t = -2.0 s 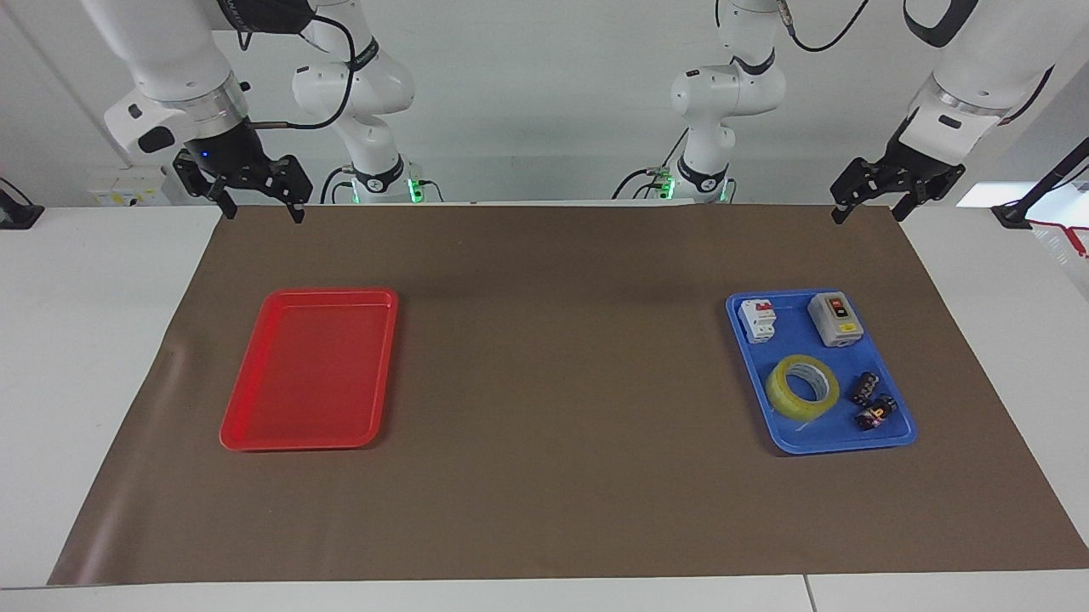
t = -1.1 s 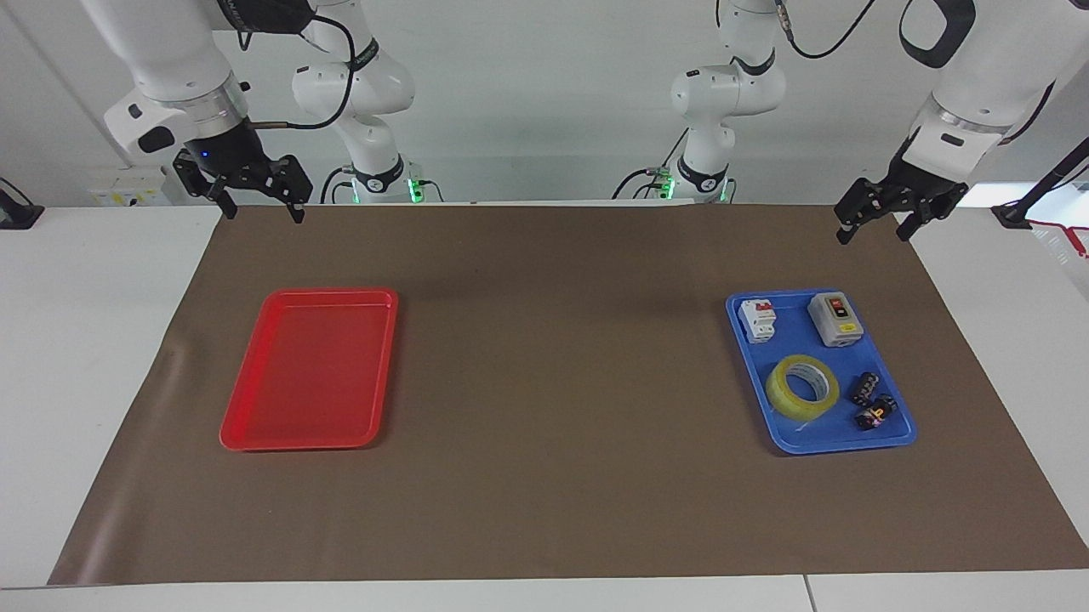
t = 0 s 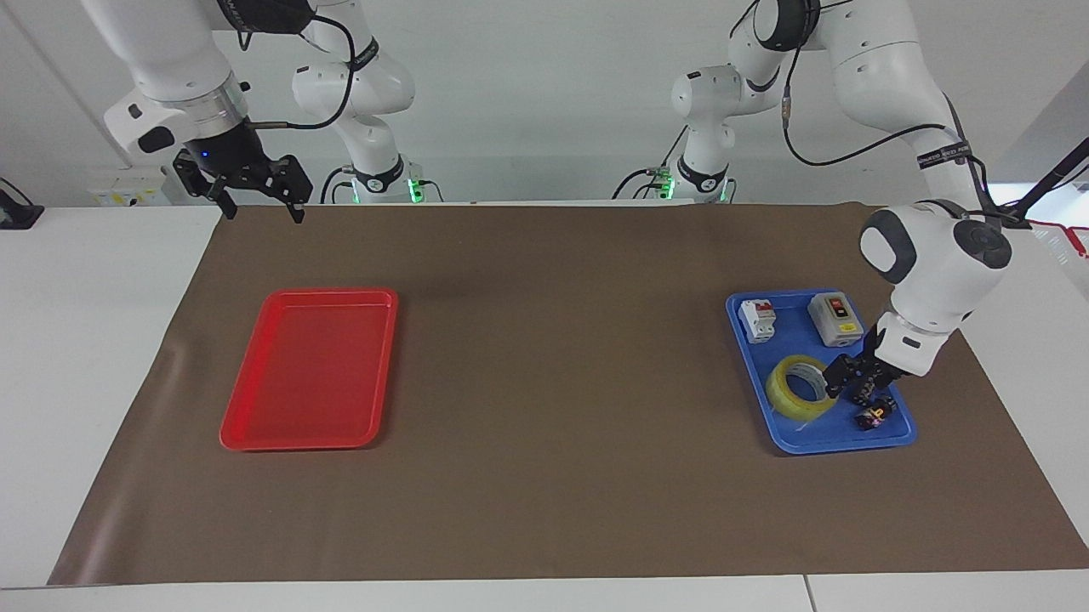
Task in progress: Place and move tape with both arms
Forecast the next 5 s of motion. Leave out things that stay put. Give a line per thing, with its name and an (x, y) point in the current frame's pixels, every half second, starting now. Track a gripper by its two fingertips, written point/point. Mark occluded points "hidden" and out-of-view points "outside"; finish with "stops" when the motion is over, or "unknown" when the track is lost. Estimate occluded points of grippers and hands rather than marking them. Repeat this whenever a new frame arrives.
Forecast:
yellow tape roll: (801, 388) (801, 388) (801, 388) (804, 383) (779, 372) (700, 368) (609, 352) (562, 346) stops
robot's left gripper: (835, 395)/(880, 387) (807, 390)/(848, 383) (798, 381)/(836, 376) (818, 382)/(827, 381) (835, 364)/(844, 362) (738, 364)/(747, 361) (619, 347)/(629, 344) (579, 345)/(588, 343) (566, 344)/(587, 338) (612, 341)/(657, 329) (722, 327)/(772, 318)
robot's right gripper: (234, 214)/(297, 218) (234, 214)/(297, 218) (234, 214)/(297, 218) (234, 214)/(297, 218) (234, 214)/(297, 218) (234, 214)/(297, 218) (234, 214)/(297, 218) (234, 214)/(297, 218) (234, 214)/(297, 218) (234, 214)/(296, 218) (258, 225)/(321, 225)

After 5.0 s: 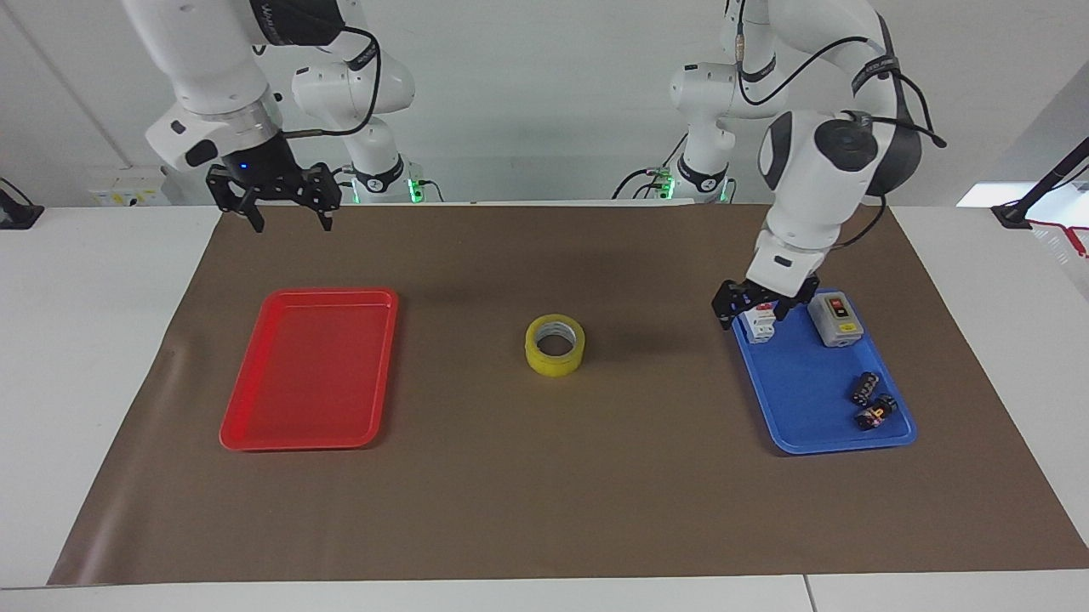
yellow tape roll: (555, 345) (555, 345) (555, 345) (555, 345) (553, 345) (511, 336) (435, 329) (343, 335) (319, 347) stops
robot's left gripper: (726, 326)/(776, 318) (809, 296)/(859, 290) (835, 274)/(885, 268) (828, 257)/(878, 252) (821, 255)/(873, 251) (824, 254)/(875, 248) (824, 254)/(875, 248) (823, 246)/(874, 240) stops
robot's right gripper: (262, 227)/(325, 226) (429, 289)/(482, 277) (497, 339)/(544, 326) (514, 356)/(556, 343) (521, 359)/(543, 351) (525, 351)/(536, 348) (432, 336)/(445, 334) (308, 352)/(321, 348) (290, 368)/(302, 364) stops

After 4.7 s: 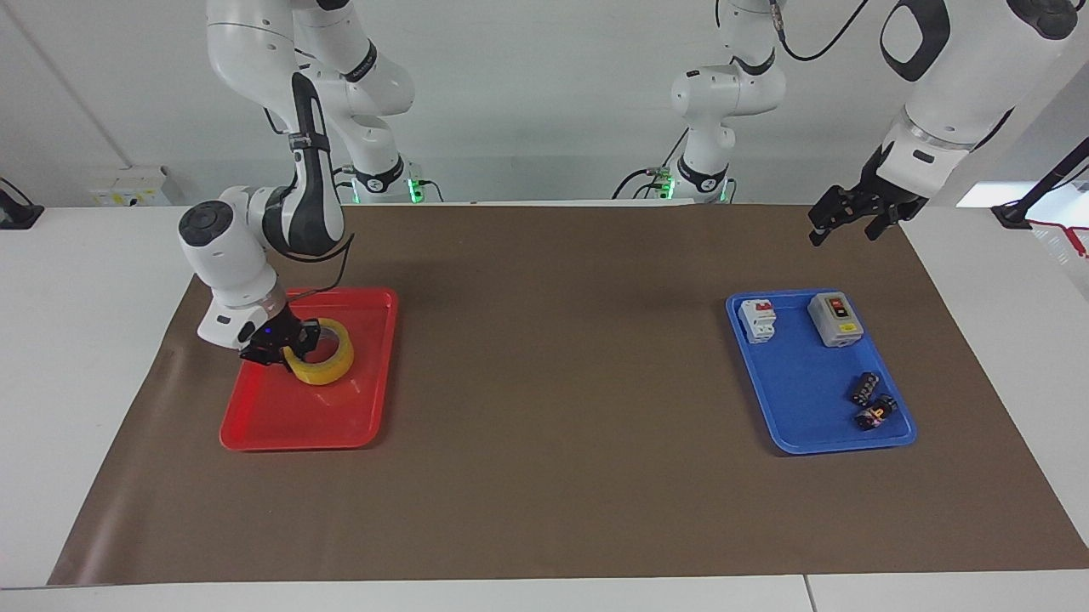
robot's right gripper: (290, 369)/(302, 365) (288, 376)/(309, 369) (260, 365)/(315, 353) (292, 329)/(350, 327) (230, 231)/(292, 237) (229, 211)/(290, 216) stops

